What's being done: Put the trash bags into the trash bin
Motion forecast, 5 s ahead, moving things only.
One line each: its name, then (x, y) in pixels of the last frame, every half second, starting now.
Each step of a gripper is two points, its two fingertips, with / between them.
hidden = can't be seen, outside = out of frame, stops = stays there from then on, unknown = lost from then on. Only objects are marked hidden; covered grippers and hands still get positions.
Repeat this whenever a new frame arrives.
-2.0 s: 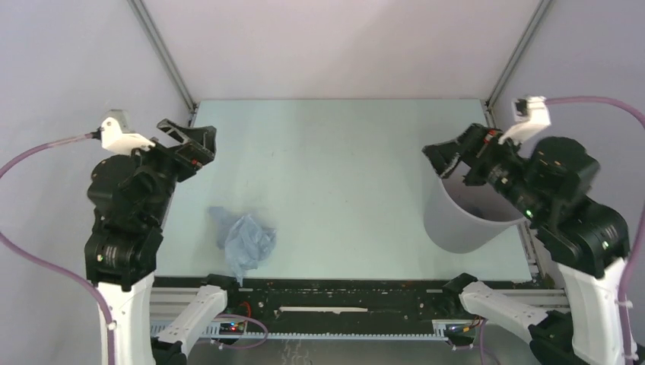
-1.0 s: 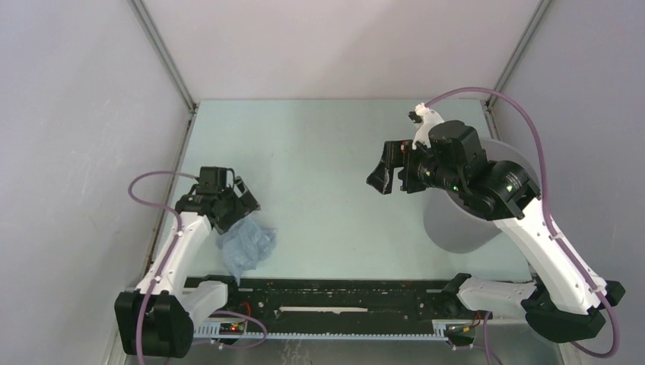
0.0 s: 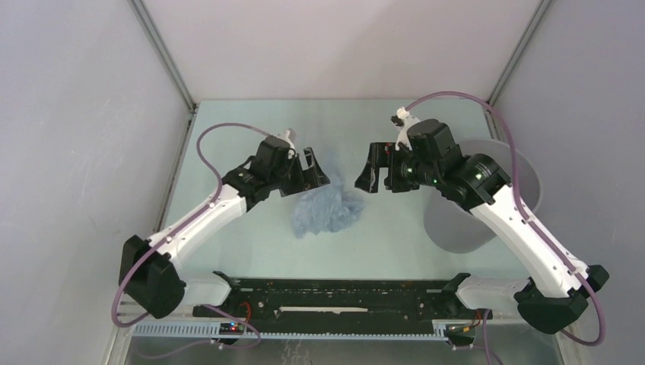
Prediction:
light blue plastic trash bag: (326, 204) (323, 206) (322, 204) (322, 204) (320, 204) (332, 187) (354, 160) (361, 177) (352, 173) (359, 182) (362, 182)
robot's left gripper: (305, 187)/(328, 181) (271, 212)/(291, 198) (273, 231)/(290, 215) (264, 231)/(285, 216) (262, 224)/(284, 210) (259, 219)/(281, 204) (260, 197)/(277, 178) (298, 209)/(308, 193) (324, 216)/(331, 205) (323, 211)/(333, 204) (334, 215)/(347, 213)
robot's right gripper: (358, 183)/(384, 181) (334, 171)/(362, 172) (329, 149)/(357, 155) (329, 166)/(353, 169) (319, 167)/(342, 170) (329, 162)/(329, 162) (339, 136)/(339, 136) (345, 132)/(345, 132) (347, 131)/(347, 131) (356, 141)/(356, 141) (361, 141)/(361, 141)

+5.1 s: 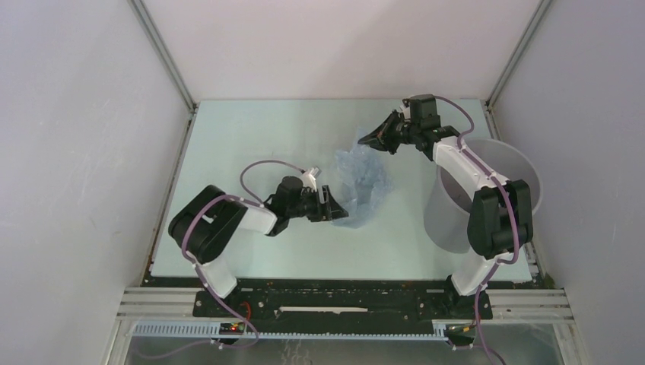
light blue plastic trash bag: (362, 181) (356, 186) (335, 207) (337, 207) (335, 211) (324, 214) (318, 212) (319, 213) (319, 213) (321, 213) (331, 215)
robot's left gripper: (336, 215)/(347, 213) (313, 195)/(313, 195) (280, 201)/(280, 201) (283, 207)/(283, 207) (278, 211)/(278, 211) (268, 211)/(268, 211) (260, 206)/(260, 206) (263, 204)/(263, 204) (264, 201)/(264, 201) (266, 201)/(266, 201) (271, 210)/(284, 204)
robot's right gripper: (361, 141)/(361, 141) (369, 147)/(369, 147) (367, 194)/(379, 194) (373, 188)/(391, 191) (371, 179)/(389, 184) (368, 182)/(385, 184) (361, 205)/(376, 199) (365, 212)/(381, 200) (368, 225)/(384, 212) (373, 227)/(377, 224) (379, 220)/(379, 220)

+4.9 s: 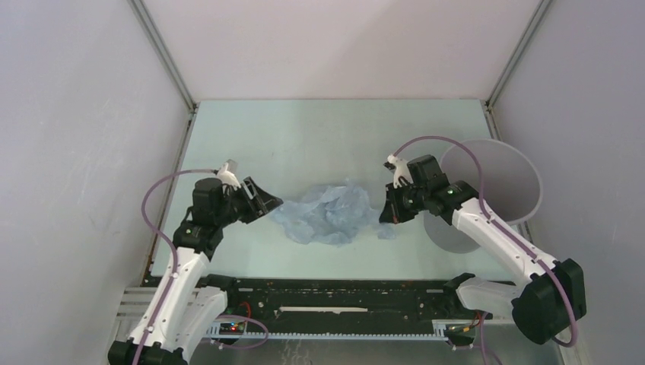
light blue plastic trash bag: (330, 215) (335, 215) (341, 215) (347, 215) (346, 216) (337, 203) (313, 141) (298, 141) (310, 167) (298, 109) (307, 183)
robot's left gripper: (270, 206)/(281, 200) (273, 220)/(289, 211) (305, 241)/(323, 242) (319, 250)/(337, 255) (329, 254)/(344, 258) (302, 231)/(302, 231) (289, 97)/(289, 97) (281, 209)/(281, 209) (271, 128)/(271, 128) (272, 171)/(272, 171) (268, 166)/(268, 166)
robot's right gripper: (380, 220)/(380, 220) (379, 210)/(379, 210) (375, 191)/(375, 191) (375, 185)/(375, 185) (375, 186)/(375, 186) (378, 192)/(378, 192) (356, 109)/(356, 109) (355, 180)/(355, 180) (348, 119)/(348, 119) (354, 171)/(354, 171) (356, 145)/(356, 145)

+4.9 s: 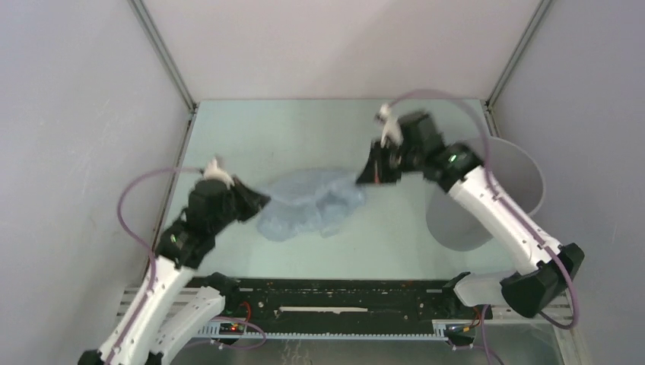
light blue plastic trash bag: (310, 202) (287, 60) (313, 186) (306, 194) (298, 200) (294, 204) (296, 205) (306, 206) (324, 203) (328, 195) (329, 192)
robot's left gripper: (270, 196)/(270, 196) (233, 103)/(233, 103) (253, 187)/(253, 187) (267, 160)/(267, 160) (273, 165)/(273, 165) (274, 166)/(274, 166) (277, 166)/(277, 166) (257, 199)/(280, 191) (267, 231)/(292, 219) (274, 237)/(296, 225) (287, 250)/(315, 247)
robot's right gripper: (357, 183)/(357, 183) (378, 127)/(378, 127) (370, 188)/(370, 188) (373, 177)/(378, 178) (363, 200)/(388, 193) (348, 231)/(371, 222) (351, 232)/(367, 227) (360, 209)/(360, 209) (370, 193)/(370, 193) (375, 176)/(375, 176) (376, 173)/(376, 173)

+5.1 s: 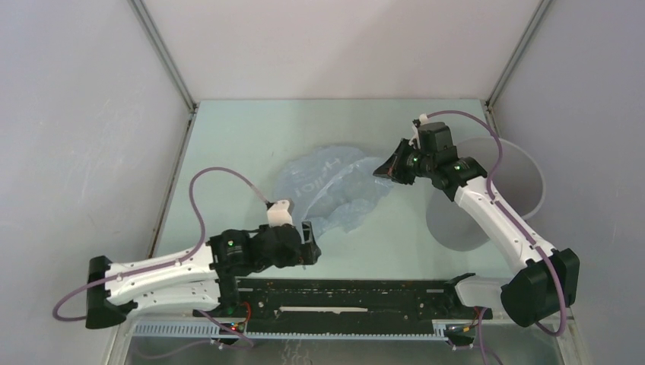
light blue plastic trash bag: (330, 192) (332, 192) (325, 181) (308, 63) (304, 174) (303, 146) (297, 118) (294, 99) (290, 80) (319, 178) (294, 55)
robot's left gripper: (290, 251)/(318, 250) (295, 248)/(306, 247) (278, 205)/(278, 205) (248, 83)/(248, 83) (275, 246)/(275, 246) (264, 77)/(264, 77) (261, 160)/(261, 160) (272, 143)/(272, 143) (250, 144)/(250, 144) (264, 179)/(264, 179) (217, 90)/(217, 90)
robot's right gripper: (376, 173)/(376, 173) (380, 175)/(380, 175) (374, 173)/(374, 173) (380, 88)/(380, 88) (370, 229)/(370, 229) (370, 76)/(370, 76) (372, 152)/(372, 152) (366, 135)/(366, 135) (387, 135)/(387, 135) (374, 171)/(374, 171) (407, 84)/(407, 84)

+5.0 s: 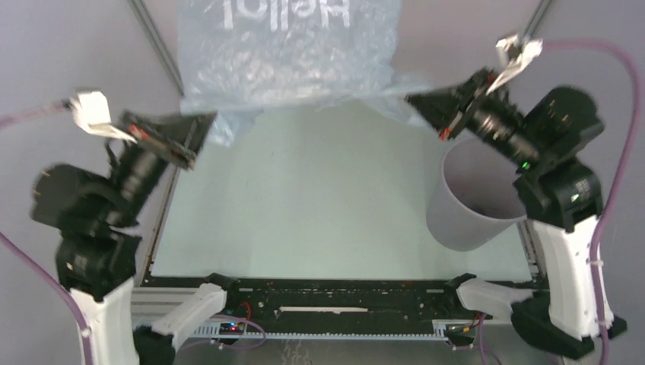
light blue plastic trash bag: (292, 45) (316, 180) (315, 191) (305, 174) (278, 210) (249, 216) (248, 220) (247, 224) (250, 223) (257, 217) (265, 211)
grey trash bin: (486, 193) (486, 193) (486, 193) (486, 193) (486, 193) (482, 192) (441, 181) (401, 170) (378, 163) stops
robot's left gripper: (220, 102)/(220, 102) (261, 222)/(261, 222) (249, 147)/(249, 147) (231, 164)/(231, 164) (221, 165)/(221, 165) (218, 168)/(218, 168) (212, 171)/(212, 171) (208, 166)/(208, 166) (211, 164)/(211, 164) (213, 163)/(213, 163) (226, 160)/(226, 160)
robot's right gripper: (405, 92)/(405, 92) (377, 211)/(377, 211) (376, 159)/(376, 159) (384, 161)/(407, 161) (432, 166)/(466, 173) (424, 180)/(436, 181) (378, 169)/(379, 169) (346, 170)/(348, 169) (336, 186)/(362, 173) (314, 238)/(337, 225) (312, 256)/(329, 251)

